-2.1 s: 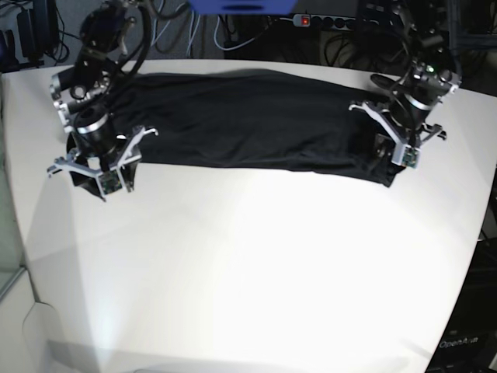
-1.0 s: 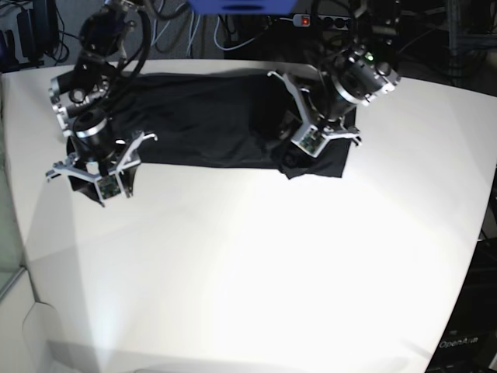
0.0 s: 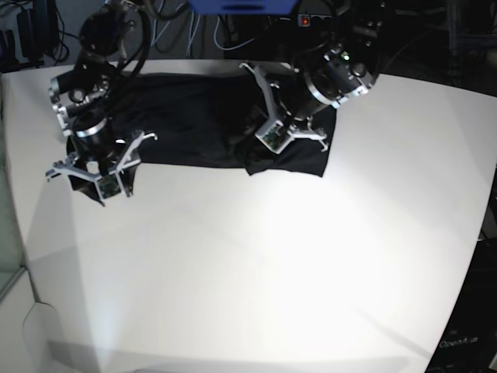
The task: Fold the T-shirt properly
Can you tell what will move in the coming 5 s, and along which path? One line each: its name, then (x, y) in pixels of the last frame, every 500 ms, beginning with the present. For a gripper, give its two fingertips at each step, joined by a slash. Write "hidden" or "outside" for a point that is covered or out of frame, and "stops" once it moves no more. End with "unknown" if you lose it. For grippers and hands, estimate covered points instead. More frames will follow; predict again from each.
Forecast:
black T-shirt: (205, 122) (203, 122) (202, 122) (202, 122) (201, 122) (201, 122) (201, 122) (203, 122) (206, 122) (221, 126) (224, 127)
robot's left gripper: (245, 133)/(242, 129) (236, 140)/(233, 137) (228, 134)/(225, 131) (228, 135)/(224, 131) (237, 149)/(210, 119) (263, 138)/(263, 138) (288, 139)/(288, 139) (295, 141)/(295, 141) (300, 138)/(300, 138) (321, 142)/(321, 142) (324, 143)/(324, 143)
robot's right gripper: (134, 194)/(111, 203) (134, 195)/(112, 203) (134, 195)/(111, 203) (134, 195)/(111, 203) (134, 195)/(111, 203) (131, 196)/(109, 205) (100, 187)/(74, 194) (83, 158)/(58, 162) (76, 180)/(51, 178) (77, 167)/(54, 161) (98, 165)/(74, 160)

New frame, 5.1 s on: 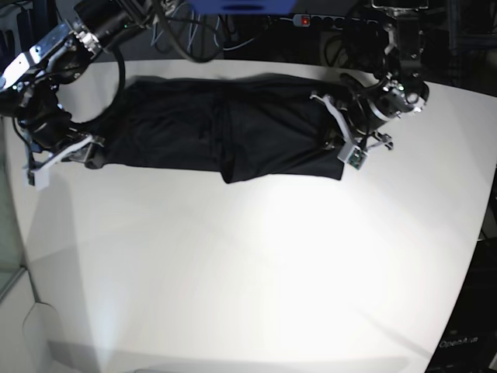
black T-shirt: (224, 127) (224, 127) (224, 127) (224, 127) (224, 127) (224, 127) (225, 127) (227, 127) (230, 127) (232, 127) (235, 127)
robot's right gripper: (101, 166)/(77, 160) (114, 154)/(92, 148) (114, 151)/(93, 145) (104, 152)/(83, 146) (105, 145)/(84, 139) (114, 142)/(93, 136) (123, 142)/(101, 137) (127, 149)/(118, 146) (124, 146)/(122, 145) (130, 147)/(128, 146) (149, 155)/(146, 156)

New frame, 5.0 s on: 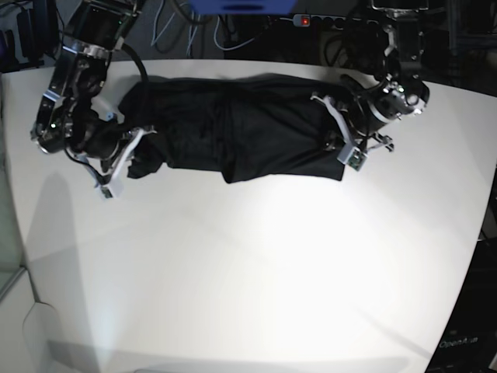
black T-shirt: (235, 127) (242, 129) (254, 131) (263, 133) (268, 133) (271, 134) (277, 134) stops
robot's left gripper: (325, 145)/(325, 145) (325, 145)/(325, 145) (332, 156)/(332, 156) (373, 144)/(373, 144) (347, 146)/(347, 146) (341, 145)/(341, 145) (335, 145)/(335, 145) (338, 149)/(338, 149) (363, 136)/(363, 136) (390, 115)/(390, 115) (344, 107)/(344, 107)
robot's right gripper: (149, 155)/(146, 156) (171, 165)/(168, 167) (221, 169)/(218, 171) (230, 170)/(227, 172) (250, 175)/(247, 177) (277, 180)/(275, 182) (326, 164)/(324, 166) (332, 157)/(329, 160) (340, 155)/(325, 169) (292, 158)/(281, 167) (205, 177)/(203, 178)

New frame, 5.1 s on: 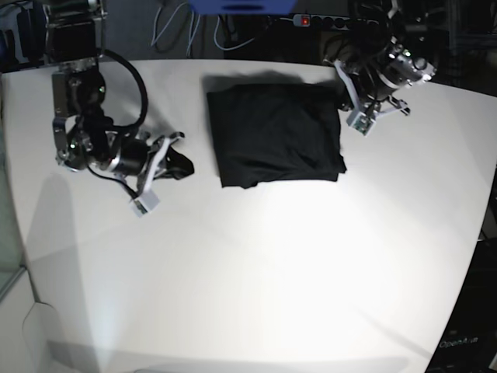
black T-shirt: (277, 134) (271, 139) (264, 145) (258, 151) (254, 153) (251, 157) stops
robot's left gripper: (339, 105)/(339, 105) (323, 115)/(322, 115) (321, 161)/(321, 161) (356, 128)/(356, 128) (320, 140)/(320, 140) (308, 161)/(308, 161) (288, 186)/(288, 186) (315, 199)/(315, 199) (405, 132)/(405, 132) (430, 82)/(430, 82) (388, 38)/(388, 38)
robot's right gripper: (195, 173)/(193, 174) (173, 152)/(172, 152) (200, 122)/(199, 123) (184, 132)/(183, 132) (176, 146)/(175, 146) (184, 155)/(183, 155) (226, 123)/(225, 124) (211, 117)/(210, 118) (154, 132)/(153, 132) (127, 102)/(126, 102) (107, 39)/(106, 39)

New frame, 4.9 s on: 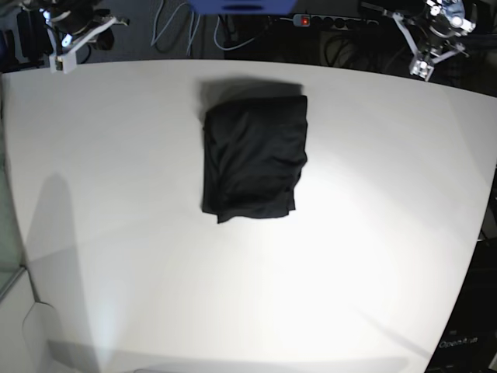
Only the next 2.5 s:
robot's left gripper: (407, 46)/(407, 46) (344, 16)/(343, 15) (327, 0)/(327, 0) (318, 6)/(318, 6) (328, 17)/(328, 17) (328, 20)/(328, 20)
robot's right gripper: (112, 48)/(111, 48) (118, 7)/(116, 7) outside (140, 5)/(139, 5) (142, 0)/(141, 1) (131, 10)/(130, 11)

